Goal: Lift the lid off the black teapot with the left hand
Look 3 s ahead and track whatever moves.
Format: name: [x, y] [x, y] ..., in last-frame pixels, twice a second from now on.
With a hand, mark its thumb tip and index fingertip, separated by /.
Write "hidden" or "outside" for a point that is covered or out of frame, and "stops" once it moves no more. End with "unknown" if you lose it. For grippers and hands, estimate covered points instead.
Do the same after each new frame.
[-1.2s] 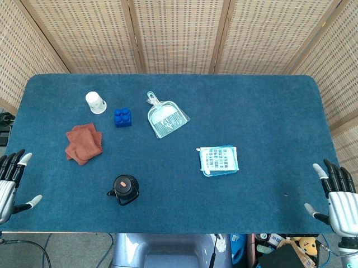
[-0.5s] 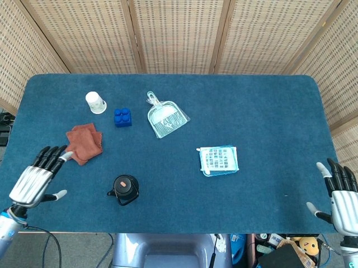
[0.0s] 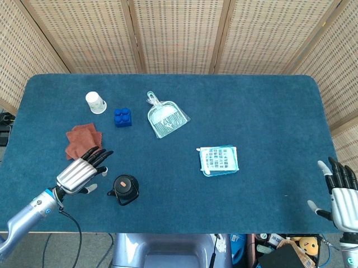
black teapot lid: [124, 184] [124, 184] [124, 184] [124, 184] [123, 182] [118, 169] [118, 162]
left robot hand: [96, 185]/[105, 175] [111, 186]/[117, 179] [119, 186]/[124, 181] [121, 186]/[126, 182] [122, 184]/[125, 180] [116, 170]/[120, 166] [116, 162]/[120, 157]

